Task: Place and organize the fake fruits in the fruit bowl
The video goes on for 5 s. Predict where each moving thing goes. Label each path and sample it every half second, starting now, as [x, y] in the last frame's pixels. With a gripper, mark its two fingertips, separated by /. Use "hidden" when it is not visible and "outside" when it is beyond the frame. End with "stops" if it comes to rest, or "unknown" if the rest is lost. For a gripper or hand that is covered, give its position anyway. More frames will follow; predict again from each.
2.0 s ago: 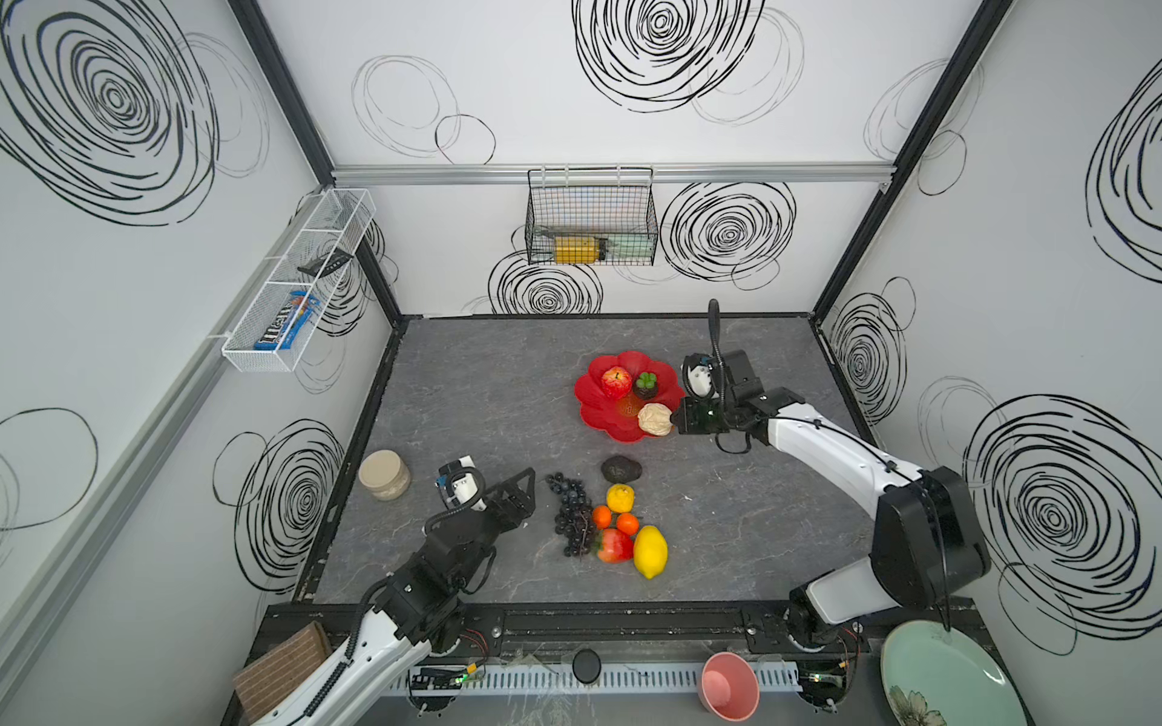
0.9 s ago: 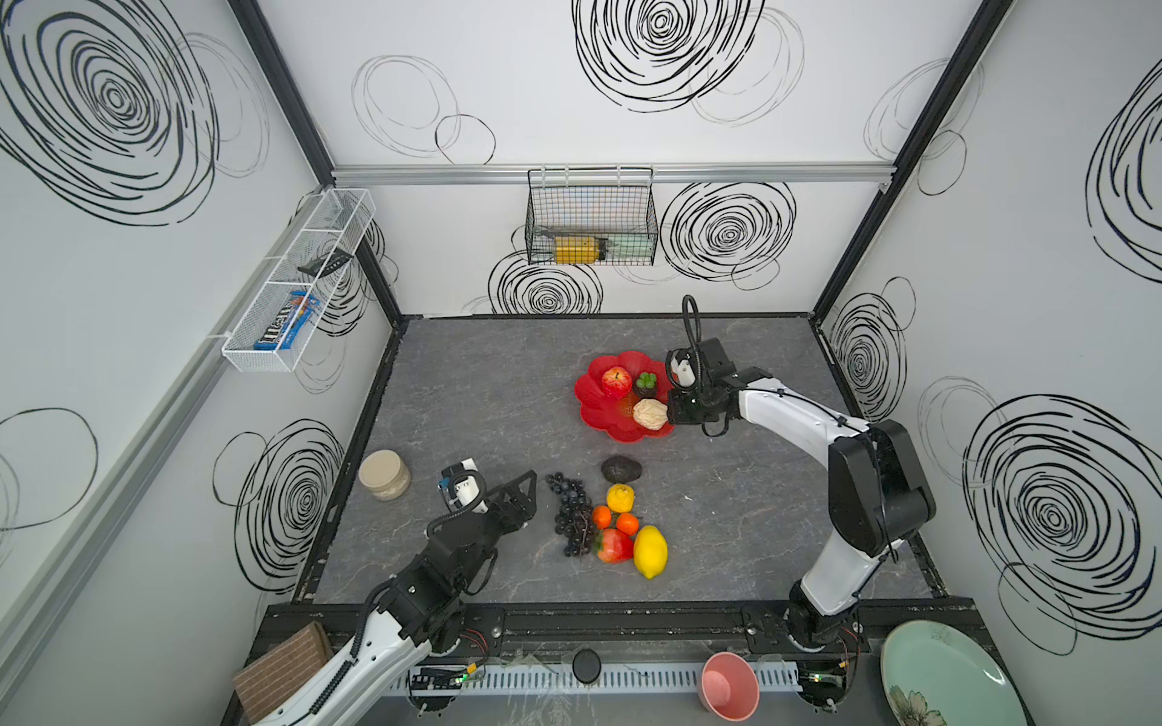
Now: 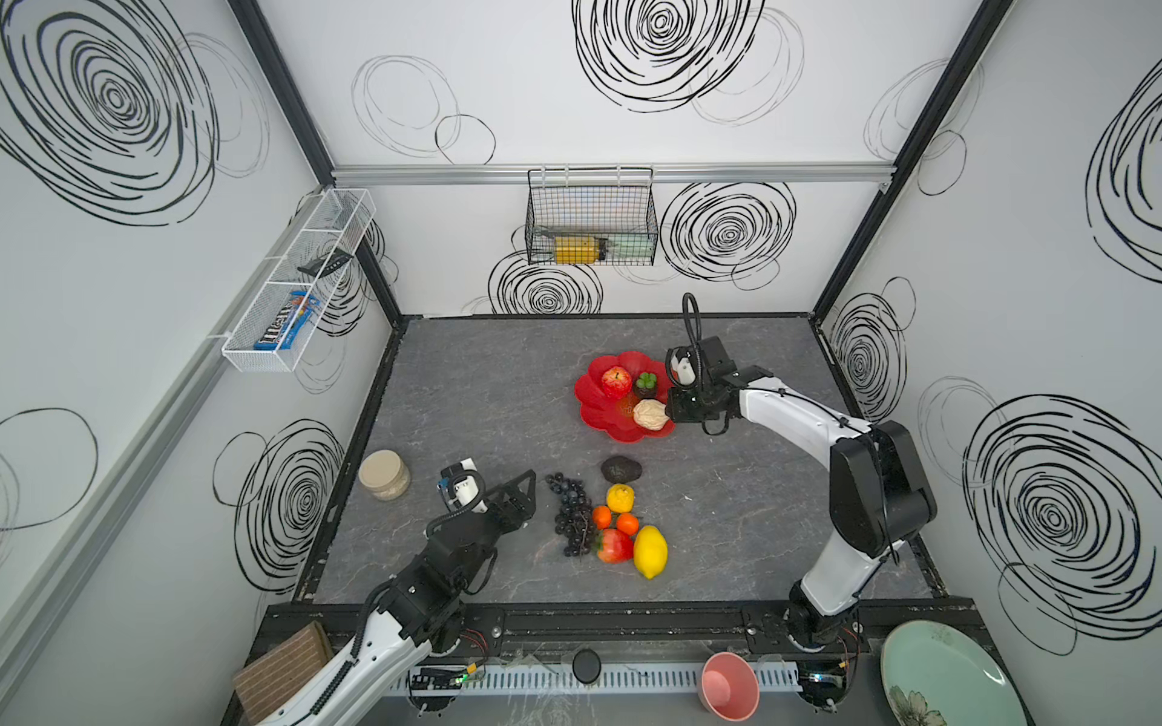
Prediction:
large yellow lemon: [650, 552] [650, 552] [650, 552] [650, 552] [650, 552] hidden hidden hidden hidden [652, 529] [632, 502]
robot's left gripper: [503, 486]/[533, 473] [504, 489]/[534, 476] [513, 488]/[548, 477] [552, 489]/[594, 493] [619, 520]/[667, 546] [630, 544]/[678, 573] [633, 544]/[673, 566] [638, 548]/[675, 569] [642, 548]/[673, 565] [634, 527]/[663, 543] [610, 492]/[636, 510]
robot's right gripper: [665, 412]/[674, 411] [661, 407]/[678, 406] [652, 418]/[679, 412] [670, 492]/[700, 488] [685, 503]/[713, 508] [710, 491]/[738, 501] [712, 489]/[740, 499] [712, 489]/[740, 499] [712, 488]/[741, 498] [712, 485]/[740, 494] [677, 482]/[703, 487]

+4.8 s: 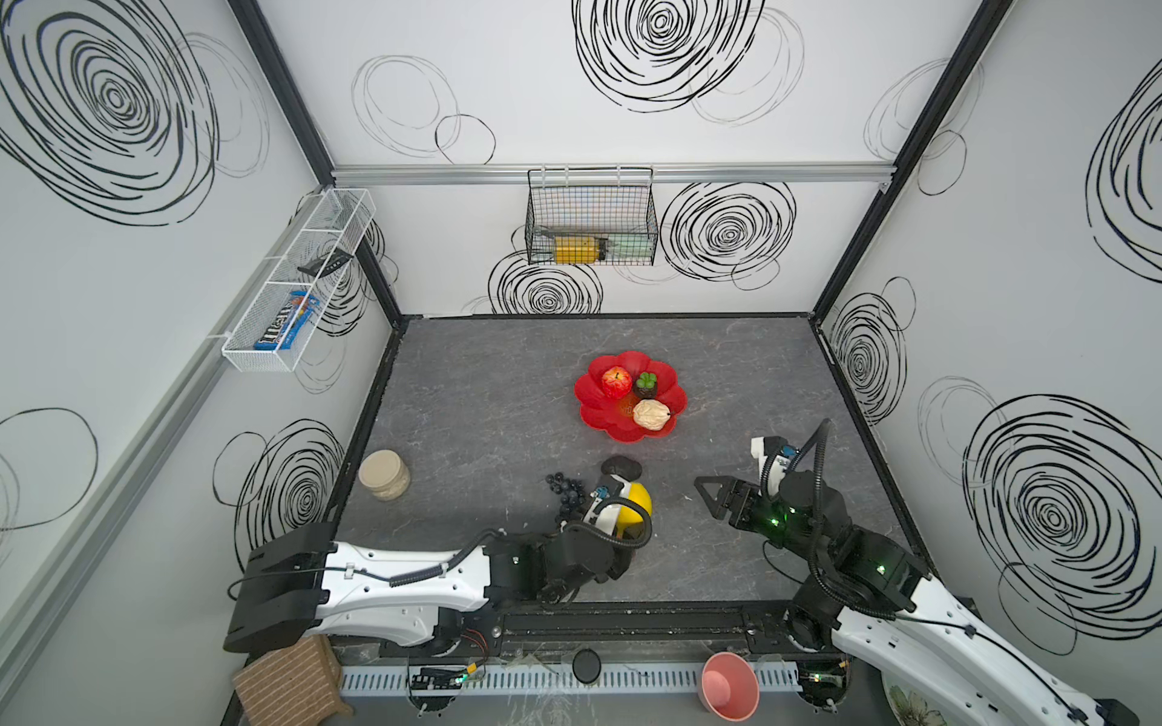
large yellow lemon: [634, 506] [630, 495] [643, 508] [643, 507] [645, 503] [667, 443] [643, 421] hidden hidden hidden hidden
robot's left gripper: [617, 506]/[644, 524] [618, 490]/[641, 513] [632, 501]/[653, 530] [632, 500]/[654, 529] [622, 490]/[659, 536] [555, 476]/[592, 502] [517, 461]/[549, 469] stops
robot's right gripper: [695, 482]/[721, 489] [647, 503]/[676, 498] [632, 506]/[662, 497] [631, 509]/[656, 500] [634, 504]/[656, 496] [664, 439]/[689, 437] [625, 415]/[651, 410] [598, 402]/[623, 395] [596, 403]/[619, 394] stops

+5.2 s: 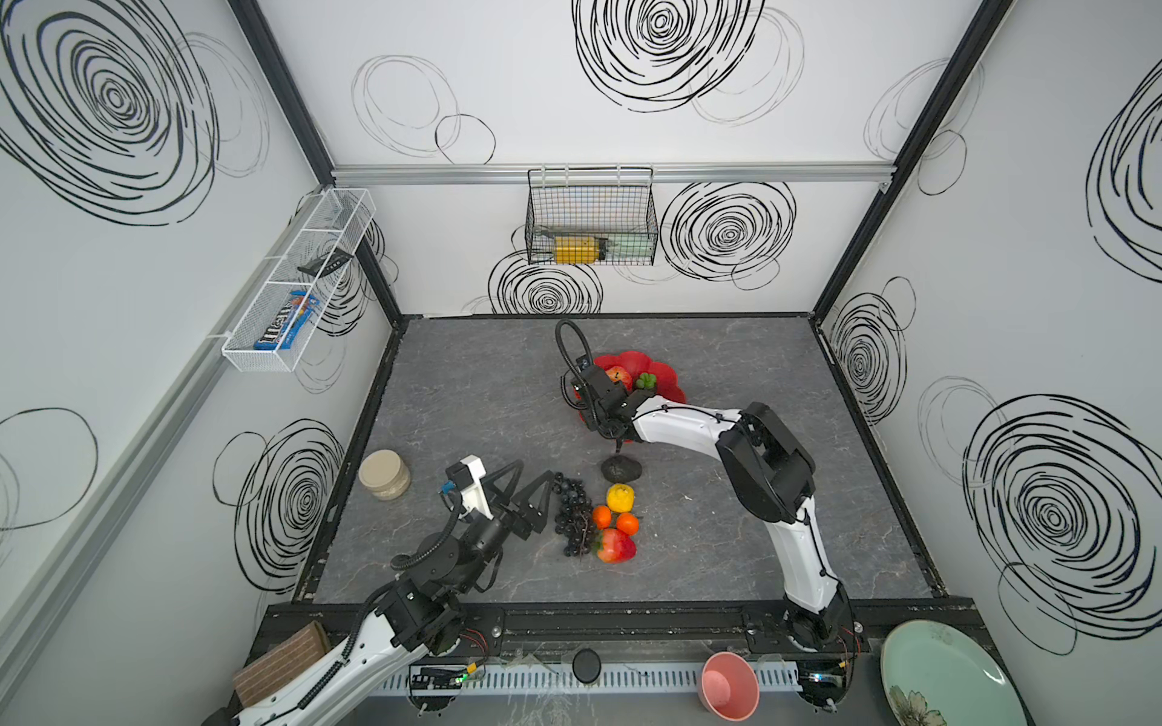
robot's left gripper: [523, 462]/[552, 473] [523, 462]/[552, 473] [522, 462]/[551, 473] [521, 461]/[550, 472] [522, 462]/[552, 472] [535, 479]/[571, 484] [584, 466]/[626, 476] [593, 465]/[637, 475] stops
robot's right gripper: [589, 403]/[614, 391] [584, 402]/[613, 388] [580, 400]/[611, 385] [591, 392]/[625, 381] [590, 410]/[624, 398] [621, 447]/[658, 432] [674, 483]/[708, 475] [678, 489]/[710, 484] stops

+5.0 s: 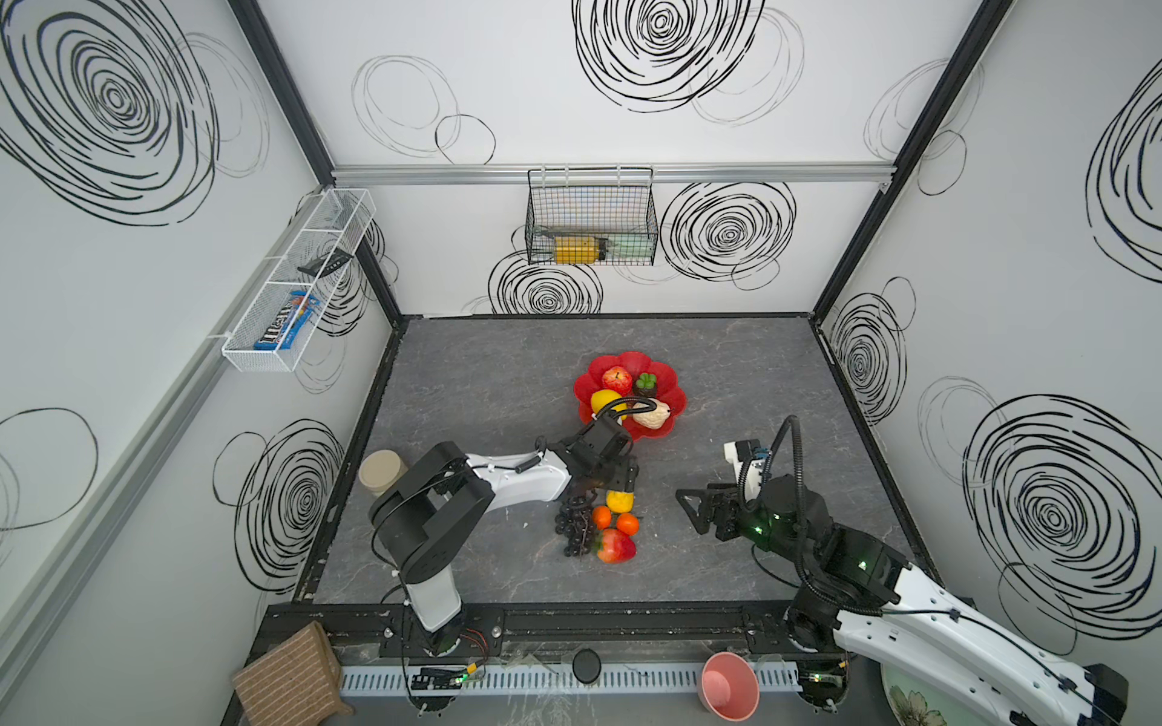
dark avocado: [621, 468] [621, 468] [621, 466] [623, 470] [638, 484] [644, 494] [646, 495] [645, 497] [660, 466] hidden hidden
robot's left gripper: [602, 466]/[635, 472] [607, 466]/[634, 470] [605, 463]/[630, 468] [604, 463]/[626, 474] [626, 478]/[644, 500] [636, 483]/[653, 509] [640, 486]/[658, 514] [636, 480]/[661, 518] [575, 465]/[607, 499] [536, 453]/[568, 465] [534, 450]/[565, 461]
robot's right gripper: [676, 494]/[707, 489] [676, 494]/[707, 489] [674, 495]/[706, 490] [666, 494]/[696, 489] [646, 495]/[670, 495] [642, 491]/[660, 495] [640, 494]/[652, 498] [639, 496]/[649, 498] [653, 465]/[669, 464] [646, 429]/[667, 427] [624, 414]/[646, 410]

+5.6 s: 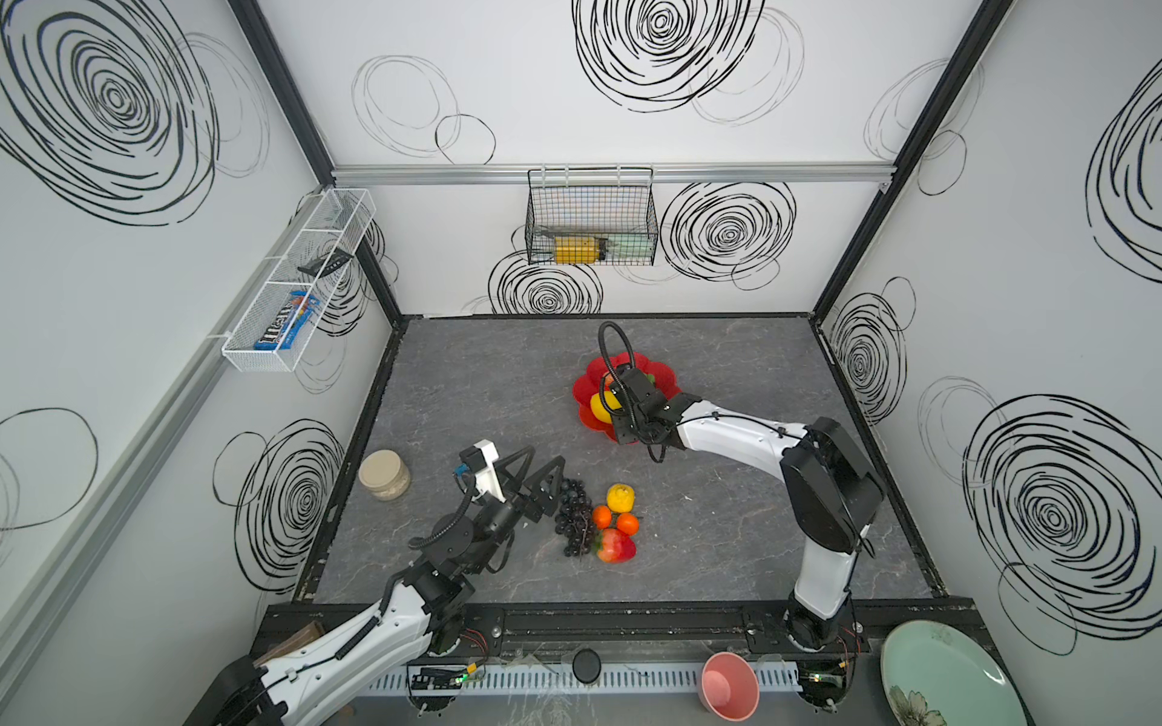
robot's left gripper: [534, 448]/[563, 459] [534, 447]/[562, 458] [532, 446]/[561, 457] [532, 446]/[560, 457] [532, 446]/[560, 457] [536, 454]/[566, 463] [562, 472]/[601, 480] [609, 503]/[654, 528] [561, 497]/[608, 512] [510, 478]/[552, 477] [505, 478]/[547, 477]
robot's right gripper: [617, 422]/[640, 415] [616, 423]/[640, 415] [610, 419]/[634, 411] [605, 418]/[632, 409] [600, 415]/[631, 404] [615, 411]/[652, 399] [672, 469]/[708, 464] [682, 499]/[713, 502] [645, 544]/[675, 534] [601, 564]/[631, 538] [605, 562]/[633, 536]

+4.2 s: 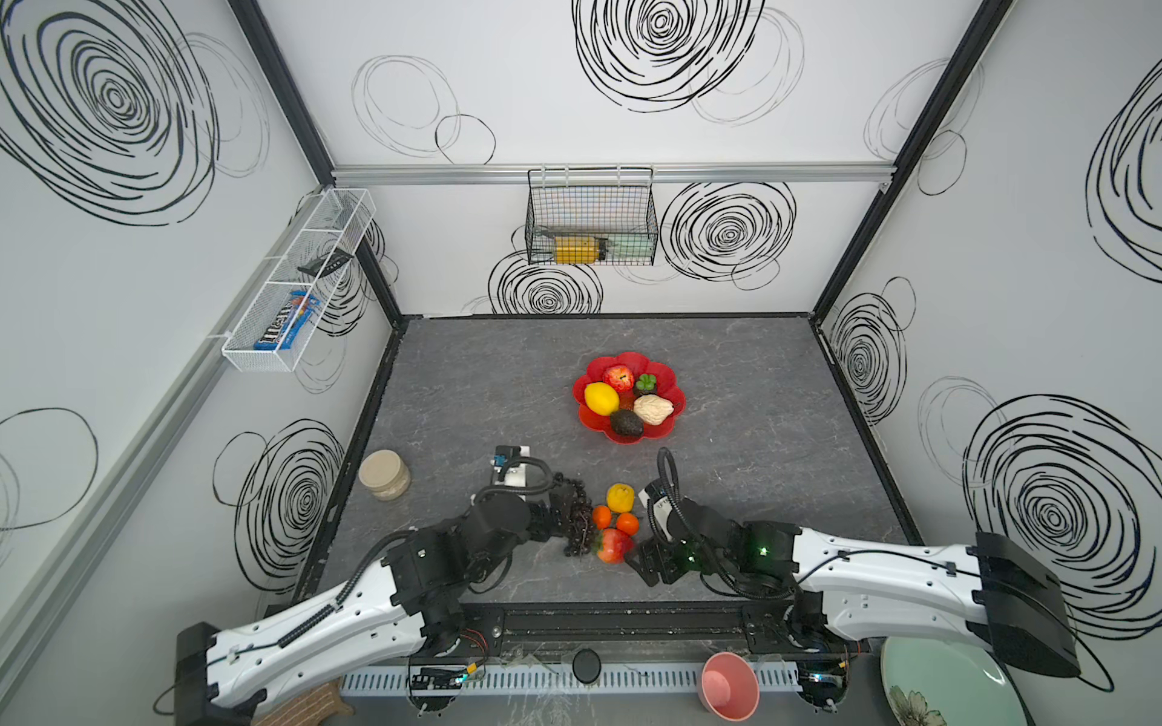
red strawberry: [616, 546] [616, 546] hidden hidden [614, 526] [618, 514] [618, 505] [611, 509] [608, 515] [605, 520] [601, 522]
robot's left gripper: [527, 485]/[572, 489] [508, 478]/[550, 477] [502, 478]/[545, 476] [499, 478]/[542, 476] [502, 479]/[545, 478] [555, 492]/[591, 503] [589, 514]/[621, 537] [577, 499]/[606, 516] [585, 504]/[614, 520] [595, 515]/[620, 529] [599, 518]/[619, 530]
robot's right gripper: [625, 558]/[655, 539] [604, 563]/[633, 537] [602, 561]/[630, 535] [597, 571]/[626, 540] [600, 561]/[624, 537] [615, 530]/[639, 507] [609, 526]/[632, 502] [605, 531]/[627, 505] [604, 540]/[625, 511] stops

